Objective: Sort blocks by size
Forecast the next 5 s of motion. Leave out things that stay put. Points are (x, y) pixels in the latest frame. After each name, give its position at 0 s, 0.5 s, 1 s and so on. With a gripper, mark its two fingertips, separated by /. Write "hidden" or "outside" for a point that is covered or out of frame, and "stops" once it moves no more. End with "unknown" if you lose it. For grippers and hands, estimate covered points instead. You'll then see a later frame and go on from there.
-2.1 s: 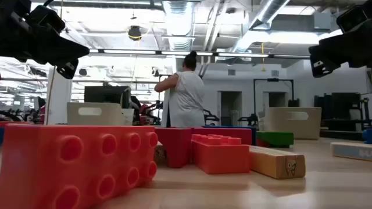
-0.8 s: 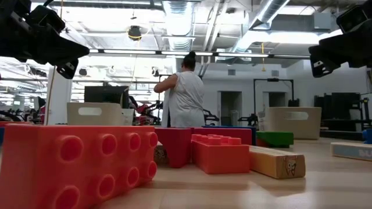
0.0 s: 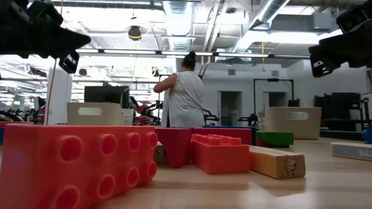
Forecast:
small green block: (275, 139) (275, 139) (275, 139) (275, 139) (275, 139) (275, 139) (275, 139) (276, 138) (274, 131) (277, 102) (282, 84)
robot's left gripper: (89, 42)/(89, 42) (89, 47)/(89, 47) (92, 37)/(92, 37) (97, 45)/(94, 39) (96, 42)/(94, 37) (111, 49)/(109, 45) (121, 53)/(119, 48) (122, 52)/(120, 47) (121, 53)/(119, 47) (120, 55)/(119, 49) (120, 60)/(119, 54)
robot's right gripper: (322, 45)/(309, 53) (321, 38)/(308, 47) (319, 17)/(308, 31) (306, 43)/(298, 55) (289, 60)/(282, 66) (290, 95)/(275, 96) (297, 140)/(274, 131) (291, 148)/(269, 136) (281, 143)/(272, 138) (281, 85)/(277, 83) (284, 89)/(285, 87)

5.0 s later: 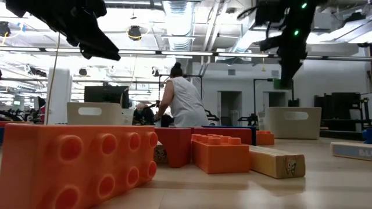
small green block: (282, 84) (284, 107) hidden hidden hidden hidden hidden hidden hidden hidden hidden
robot's left gripper: (120, 60)/(119, 54) (104, 72)/(101, 65) (107, 68)/(105, 61) (107, 82)/(101, 80) (155, 98)/(153, 99) (170, 114)/(166, 116) (174, 133)/(169, 136) (173, 142)/(169, 145) (181, 117)/(179, 117) (209, 54)/(207, 46) (214, 38)/(211, 28)
robot's right gripper: (284, 89)/(285, 87) (286, 112)/(286, 111) (274, 86)/(274, 87) (251, 48)/(250, 51) (249, 51)/(243, 55) (265, 60)/(259, 65) (262, 58)/(256, 64) (260, 52)/(253, 58) (251, 39)/(240, 39) (233, 42)/(226, 30) (208, 38)/(204, 21)

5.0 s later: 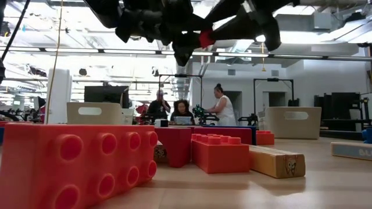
small red block: (206, 38) (207, 24) (204, 22) (230, 49) (255, 75) (276, 96) hidden hidden hidden hidden hidden
robot's left gripper: (214, 38)/(211, 28) (217, 28)/(214, 17) (218, 27)/(214, 13) (198, 35)/(193, 17) (178, 58)/(175, 48) (167, 79)/(165, 72) (154, 86)/(151, 80) (144, 73)/(141, 67) (142, 72)/(138, 65) (142, 72)/(139, 66) (142, 74)/(139, 69)
robot's right gripper: (208, 38)/(204, 21) (201, 37)/(197, 22) (198, 31)/(196, 22) (208, 34)/(206, 26) (254, 77)/(254, 72) (277, 104)/(280, 100) (281, 111)/(287, 107) (267, 80)/(271, 78) (300, 83)/(295, 87) outside/(368, 117) outside/(367, 125)

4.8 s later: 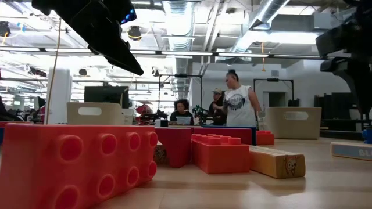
large blue block: (369, 136) (367, 135) (328, 109) (288, 82) hidden hidden hidden (185, 8) (167, 30) (125, 79) hidden
robot's left gripper: (143, 73)/(139, 68) (142, 74)/(138, 70) (139, 77)/(134, 73) (154, 68)/(151, 63) (183, 56)/(183, 50) (191, 32)/(194, 21) (194, 19)/(195, 13) (194, 17)/(195, 13) (170, 51)/(171, 50) (106, 95)/(109, 98) (102, 115)/(104, 116)
robot's right gripper: outside/(366, 114) outside/(365, 136) outside/(368, 143) (278, 84)/(273, 84) (206, 13)/(206, 18) outside outside outside/(179, 6) (220, 22)/(220, 32) (248, 50)/(246, 55) (246, 40)/(244, 47)

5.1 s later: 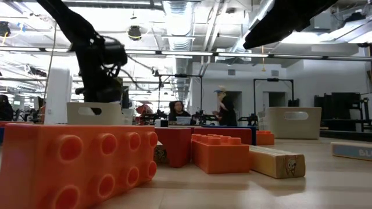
large blue block: hidden hidden hidden hidden hidden hidden hidden hidden (195, 63) (175, 17) (165, 7)
robot's left gripper: (99, 120)/(102, 122) (99, 128)/(104, 130) (115, 105)/(119, 104) (138, 83)/(139, 81) (128, 89)/(128, 88) (128, 89)/(128, 88) (130, 88)/(130, 87) (128, 89)/(128, 89) (135, 88)/(135, 87) (160, 64)/(160, 60) (186, 42)/(187, 36)
robot's right gripper: (246, 40)/(244, 47) (246, 40)/(244, 47) (248, 51)/(246, 55) (217, 96)/(212, 96) (218, 130)/(207, 124) (210, 130)/(199, 124) (202, 128)/(193, 124) (201, 142)/(193, 137) (194, 96)/(190, 96) (166, 3)/(168, 10) outside

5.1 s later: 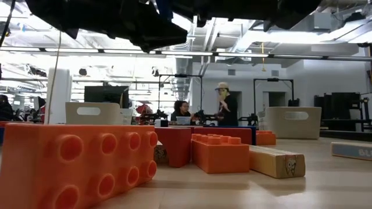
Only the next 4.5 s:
large blue block: (164, 6) (167, 5) (166, 5) (166, 7) (167, 9) (167, 9) (157, 23) (138, 68) (118, 95) hidden
robot's left gripper: (186, 39)/(187, 34) (186, 25)/(186, 20) (187, 23)/(188, 17) (186, 28)/(188, 23) (188, 19)/(188, 14) (188, 19)/(188, 15) (185, 42)/(186, 39) (133, 90)/(137, 92) (107, 106)/(111, 108) (104, 111)/(110, 113)
robot's right gripper: outside outside outside outside outside/(159, 3) outside/(161, 6) outside/(192, 6) (219, 63)/(219, 65) (214, 60)/(215, 60) (213, 58)/(214, 59)

